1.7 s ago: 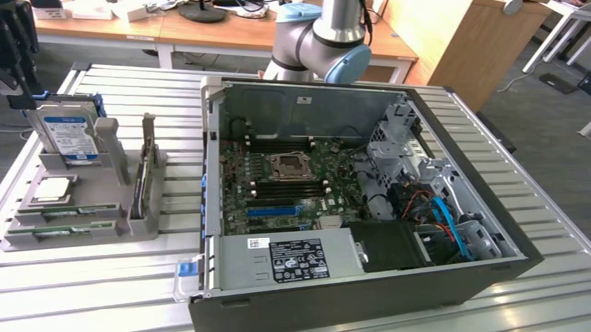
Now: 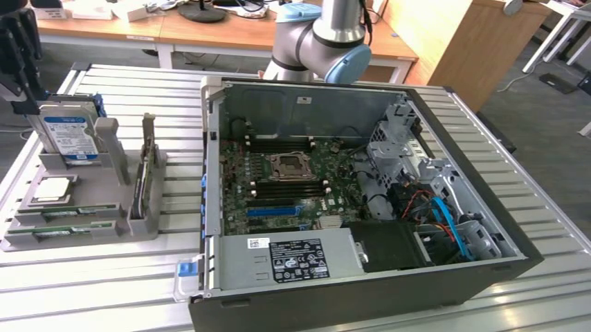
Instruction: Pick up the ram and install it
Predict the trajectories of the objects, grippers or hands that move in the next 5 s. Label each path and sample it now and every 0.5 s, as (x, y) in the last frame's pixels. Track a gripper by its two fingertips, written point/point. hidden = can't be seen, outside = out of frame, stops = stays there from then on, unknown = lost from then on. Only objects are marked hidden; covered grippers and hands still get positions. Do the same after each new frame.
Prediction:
black two-finger gripper: (27, 113)/(39, 99) (29, 116)/(40, 102) (32, 119)/(42, 105) (34, 123)/(44, 109) (36, 127)/(46, 113) (38, 130)/(48, 115) (40, 133)/(50, 118) (42, 136)/(51, 121) (43, 138)/(52, 123) (44, 141)/(53, 126) (46, 144)/(54, 128)

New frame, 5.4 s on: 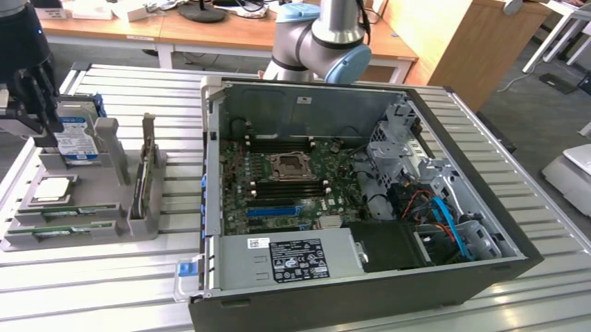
black two-finger gripper: (47, 146)/(55, 130) (48, 148)/(57, 132) (49, 150)/(58, 135) (50, 152)/(59, 137) (51, 153)/(59, 138) (51, 153)/(59, 138) (49, 155)/(58, 140) (48, 158)/(56, 143) (46, 161)/(55, 146) (44, 165)/(54, 149) (42, 168)/(52, 152)

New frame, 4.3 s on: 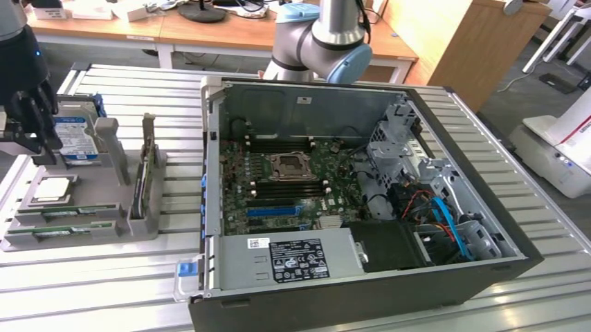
black two-finger gripper: (45, 163)/(54, 148) (43, 167)/(52, 151) (41, 170)/(50, 154) (39, 174)/(48, 157) (37, 177)/(46, 160) (37, 181)/(46, 164) (38, 185)/(47, 167) (39, 188)/(48, 171) (41, 192)/(50, 175) (43, 195)/(51, 177) (44, 198)/(53, 180)

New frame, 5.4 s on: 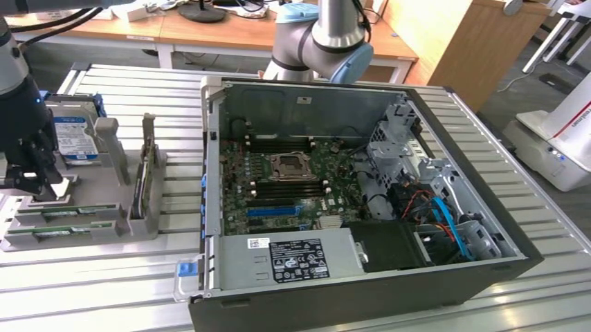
black two-finger gripper: (45, 200)/(54, 182) (45, 202)/(54, 184) (44, 204)/(53, 186) (43, 206)/(52, 188) (42, 208)/(51, 190) (41, 210)/(50, 193) (40, 213)/(49, 195) (40, 215)/(49, 196) (41, 216)/(50, 198) (43, 218)/(52, 200) (45, 221)/(53, 202)

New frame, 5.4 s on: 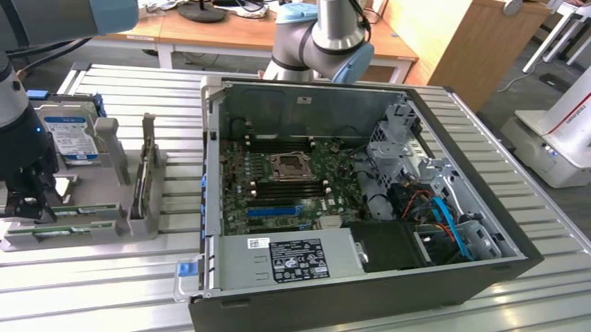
black two-finger gripper: (46, 222)/(54, 204) (47, 225)/(56, 206) (49, 227)/(57, 208) (50, 228)/(58, 210) (52, 230)/(59, 212) (53, 232)/(60, 213) (54, 233)/(61, 214) (55, 234)/(62, 216) (56, 235)/(63, 217) (57, 236)/(64, 218) (61, 236)/(67, 219)

